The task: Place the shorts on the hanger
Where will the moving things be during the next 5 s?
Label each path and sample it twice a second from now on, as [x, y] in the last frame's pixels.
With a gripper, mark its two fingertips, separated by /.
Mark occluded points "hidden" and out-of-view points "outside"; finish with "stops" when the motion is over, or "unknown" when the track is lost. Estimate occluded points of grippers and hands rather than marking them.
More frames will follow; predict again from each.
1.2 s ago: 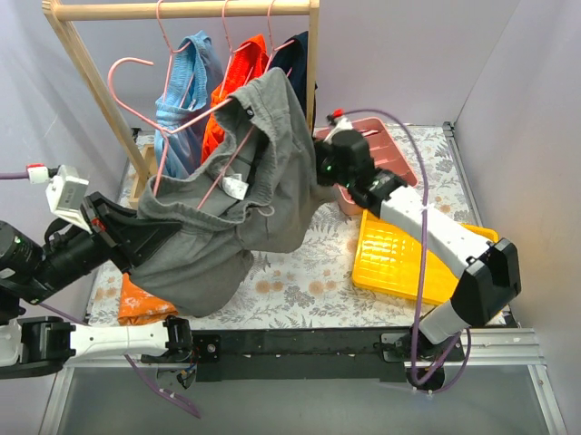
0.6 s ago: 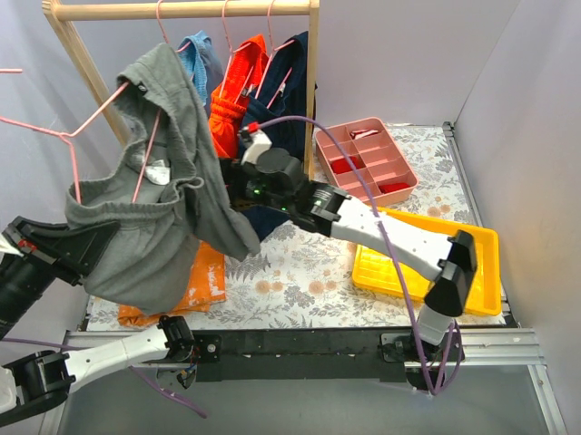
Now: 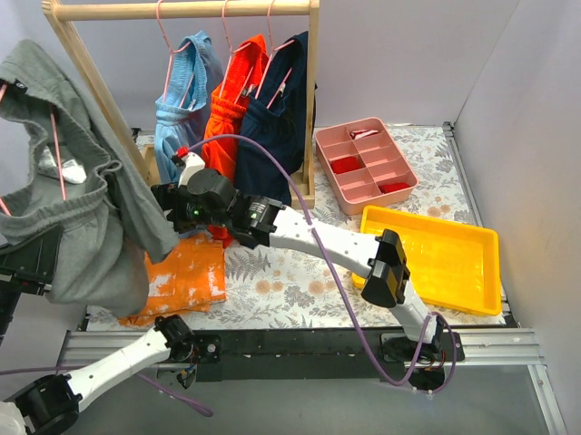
grey shorts: [74, 186] [89, 181] [155, 191] [151, 163] [148, 162] [161, 168] [155, 168] [163, 172] [173, 182] [160, 153] [157, 135]
pink wire hanger: [25, 147] [45, 138] [122, 134] [119, 107] [116, 94] [114, 89] [108, 92] [121, 95] [138, 98] [127, 71] [129, 55]
robot's left gripper: [58, 220]/[61, 220] [91, 199]/[95, 198] [145, 199]/[150, 199] [125, 175]/[130, 175] [137, 167]/[142, 166] [131, 161]/[135, 159] [138, 153]/[142, 151] [148, 145]/[151, 144] [141, 134]/[145, 133] [132, 117]/[136, 117] [134, 96]/[138, 96]
robot's right gripper: [139, 225]/[167, 217] [153, 245]/[181, 236] [170, 248]/[198, 233] [200, 247]/[229, 230] [212, 244]/[241, 227] [222, 246]/[251, 228] [240, 249]/[268, 230] [245, 248]/[274, 230] [246, 249]/[275, 230] [247, 249]/[275, 230] [249, 253]/[277, 233]

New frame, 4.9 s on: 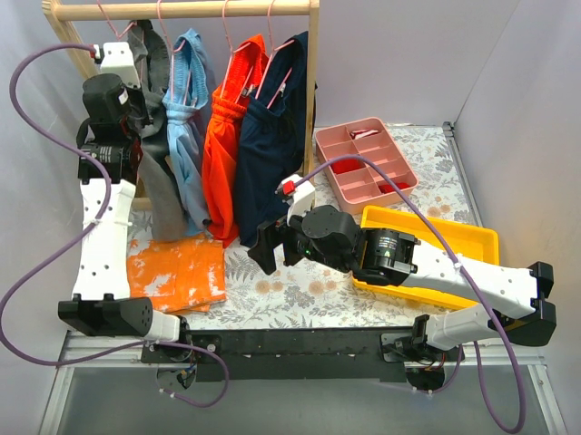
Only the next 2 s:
robot's left gripper: [130, 101]/[134, 101] [133, 107]/[138, 107] [100, 86]/[144, 76] [202, 79]/[243, 83] [286, 204]/[319, 217]
robot's right gripper: [249, 251]/[277, 232] [248, 255]/[276, 235] [249, 256]/[278, 236] [276, 241]/[309, 227] [337, 250]/[369, 251]

